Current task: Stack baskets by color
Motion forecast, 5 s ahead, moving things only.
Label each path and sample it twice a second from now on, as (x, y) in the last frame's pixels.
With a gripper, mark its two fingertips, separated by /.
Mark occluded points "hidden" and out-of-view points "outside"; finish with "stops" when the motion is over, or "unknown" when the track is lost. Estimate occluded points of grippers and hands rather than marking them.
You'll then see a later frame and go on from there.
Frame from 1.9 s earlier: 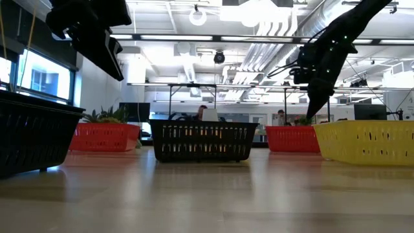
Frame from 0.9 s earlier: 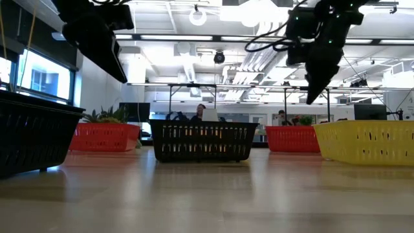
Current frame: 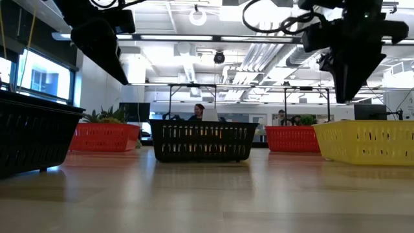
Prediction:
yellow plastic basket: (374, 142) (374, 142) (366, 136) (325, 111) (284, 86) (248, 61) (232, 52) (223, 66) (224, 95) (230, 109) (239, 113)
robot's right gripper: (348, 101)/(342, 103) (353, 127)/(348, 127) (356, 138)/(356, 138) (332, 119)/(332, 119) (283, 81)/(283, 81) (249, 53)/(249, 53) (238, 46)/(238, 46) (229, 63)/(229, 63) (228, 92)/(228, 92) (231, 105)/(231, 105) (242, 109)/(242, 109)

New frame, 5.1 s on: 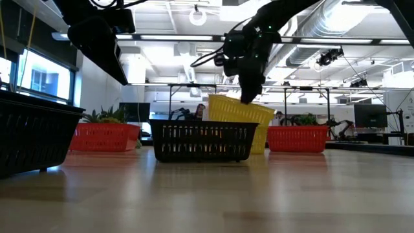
yellow plastic basket: (241, 113) (244, 113) (245, 128) (245, 137) stops
red plastic basket: (103, 137) (103, 137) (103, 137) (103, 137) (103, 137) (103, 137) (101, 137) (105, 134) (125, 114) (146, 90) (156, 80)
robot's left gripper: (124, 81)/(125, 81) (124, 81)/(125, 81) (124, 81)/(125, 81) (114, 87)/(114, 87) (105, 107)/(104, 110) (87, 121)/(83, 126) (79, 129)/(77, 130) (81, 129)/(81, 129) (105, 110)/(105, 110) (125, 90)/(125, 90) (133, 82)/(133, 82)
robot's right gripper: (243, 108)/(243, 108) (242, 108)/(242, 108) (243, 108)/(243, 109) (248, 99)/(248, 101) (254, 79)/(254, 81) (254, 79)/(254, 81) (255, 79)/(255, 81) (245, 76)/(245, 78) (221, 64)/(223, 68) (201, 45)/(205, 51) (195, 45)/(199, 52)

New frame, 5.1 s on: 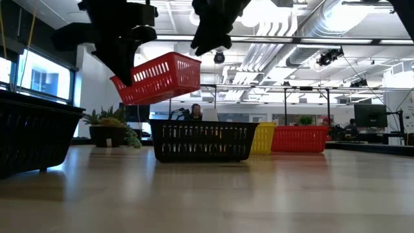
yellow plastic basket: (245, 137) (245, 137) (245, 137) (245, 137) (245, 137) (247, 137) (253, 137) stops
yellow plastic basket: (245, 140) (245, 140) (245, 140) (245, 140) (245, 140) (247, 140) (253, 140) stops
red plastic basket: (157, 79) (158, 80) (162, 79) (165, 81) (177, 91) (192, 99) (211, 104) (223, 74) (254, 59) (272, 68) (287, 82)
robot's left gripper: (133, 83)/(133, 83) (132, 84)/(132, 84) (135, 82)/(135, 82) (138, 81)/(138, 81) (142, 80)/(137, 83) (144, 76)/(139, 80) (130, 77)/(125, 81) (123, 64)/(119, 66) (116, 65)/(113, 67) stops
robot's right gripper: (194, 47)/(197, 54) (185, 59)/(190, 66) (189, 73)/(193, 78) (195, 81)/(195, 82) (201, 85)/(201, 85) (219, 91)/(219, 91) (232, 90)/(232, 90) (243, 59)/(243, 59) (279, 52)/(279, 52) (289, 66)/(289, 66) (301, 77)/(301, 77)

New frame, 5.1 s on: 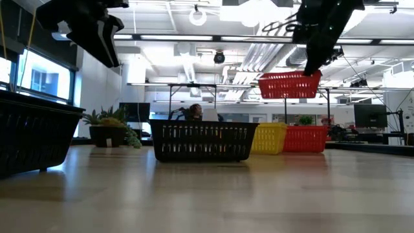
red plastic basket: (290, 85) (291, 102) (294, 109) (296, 115) (296, 115) (297, 118) (297, 122) (293, 122) (296, 123) (300, 129) (299, 134)
robot's right gripper: (304, 80)/(304, 80) (304, 95)/(304, 95) (309, 107)/(309, 107) (311, 109)/(311, 109) (310, 108)/(310, 108) (310, 109)/(311, 109) (311, 111)/(312, 111) (312, 117)/(312, 117) (314, 117)/(314, 117) (319, 118)/(319, 118) (320, 118)/(320, 119)

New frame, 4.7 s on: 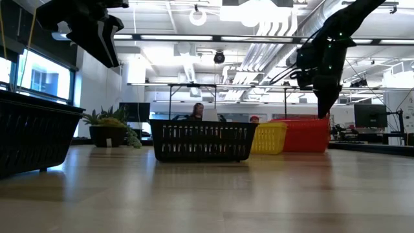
robot's left gripper: (117, 65)/(114, 66) (117, 65)/(114, 66) (117, 65)/(114, 66) (115, 66)/(112, 66) (116, 66)/(113, 66) (126, 60)/(125, 60) (137, 53)/(136, 52) (140, 50)/(140, 48) stops
robot's right gripper: (320, 118)/(321, 118) (316, 117)/(317, 118) (304, 106)/(305, 107) (314, 100)/(313, 102) (367, 86)/(360, 91) outside outside outside outside outside outside

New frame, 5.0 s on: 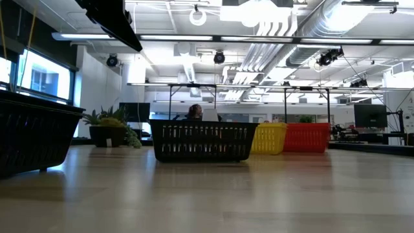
yellow plastic basket: hidden (408, 116) (338, 88) (269, 60) (249, 61) (257, 95) (259, 104) (260, 113) (259, 122) (258, 131) (259, 135)
robot's left gripper: (140, 50)/(140, 48) (140, 50)/(140, 48) (137, 53)/(136, 52) (137, 52)/(135, 52) (138, 54)/(137, 54) (137, 56)/(137, 54) (136, 56)/(135, 54) stops
robot's right gripper: outside outside (309, 94)/(309, 94) (262, 67)/(262, 67) (246, 61)/(246, 61) (253, 93)/(253, 93) (252, 108)/(252, 108) (254, 114)/(254, 114) (256, 114)/(256, 115) (254, 114)/(254, 115) (252, 114)/(253, 114)

